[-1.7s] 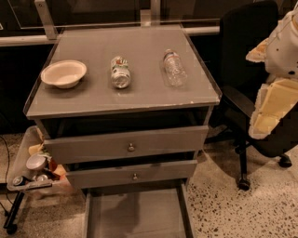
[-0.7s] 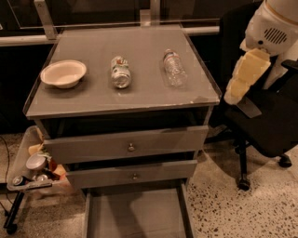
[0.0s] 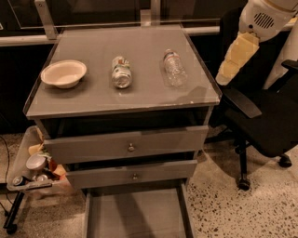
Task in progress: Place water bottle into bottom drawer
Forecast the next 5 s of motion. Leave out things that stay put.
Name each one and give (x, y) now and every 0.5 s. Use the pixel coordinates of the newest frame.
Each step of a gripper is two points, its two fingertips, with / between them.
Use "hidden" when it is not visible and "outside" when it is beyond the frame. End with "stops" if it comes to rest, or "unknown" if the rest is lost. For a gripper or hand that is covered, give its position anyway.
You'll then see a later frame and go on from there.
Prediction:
gripper with yellow fingers: (221, 81)/(250, 34) (204, 72)/(236, 33) (181, 63)/(215, 36) (176, 63)/(209, 41) (170, 68)/(203, 49) (162, 70)/(195, 51) (153, 72)/(187, 54) (149, 74)/(181, 57) (152, 78)/(183, 60) (154, 78)/(177, 62) (159, 75)/(169, 65)

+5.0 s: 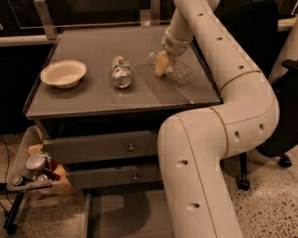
clear plastic water bottle: (173, 69) (173, 68) (174, 66) (185, 69) (185, 73) (185, 72) (186, 68) (184, 72) (183, 77) (183, 100) (181, 120)
gripper with yellow fingers: (159, 75)/(169, 65) (160, 73)/(170, 63) (162, 71)/(171, 62) (171, 73)/(182, 64) (171, 77)/(182, 67) (170, 76)/(181, 67) (169, 73)/(181, 63) (166, 76)/(178, 65) (165, 81)/(177, 70) (165, 103)/(177, 92) (163, 121)/(175, 111)

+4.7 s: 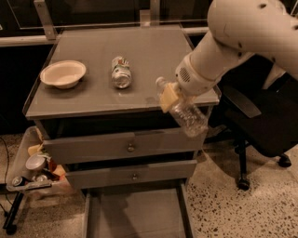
clear plastic water bottle: (183, 108) (180, 125) (177, 142) (174, 159) (169, 173) (165, 187) (161, 197) (156, 204) (154, 206) (149, 205) (146, 206)
gripper with yellow fingers: (164, 110)/(177, 99) (162, 126)/(175, 116) (159, 142)/(172, 133) (157, 157)/(170, 149) (154, 171)/(167, 165) (151, 185)/(164, 180) (148, 193)/(161, 191) (145, 200)/(157, 199) (143, 202)/(155, 202) (139, 201)/(151, 203) (137, 202)/(149, 204)

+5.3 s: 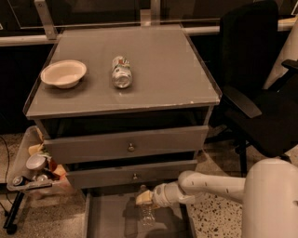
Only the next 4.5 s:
clear plastic water bottle: (146, 207) (145, 210) (143, 212) (141, 215) (139, 216) (137, 220) (136, 222) (136, 222) (135, 222) (119, 222)
gripper with yellow fingers: (137, 203)/(149, 205) (136, 205)/(147, 208) (134, 207)/(146, 211) (133, 208)/(144, 213) (132, 210)/(143, 215) (130, 213)/(141, 219) (130, 215)/(140, 220) (130, 215)/(140, 220) (128, 214)/(140, 221) (125, 208)/(139, 222)

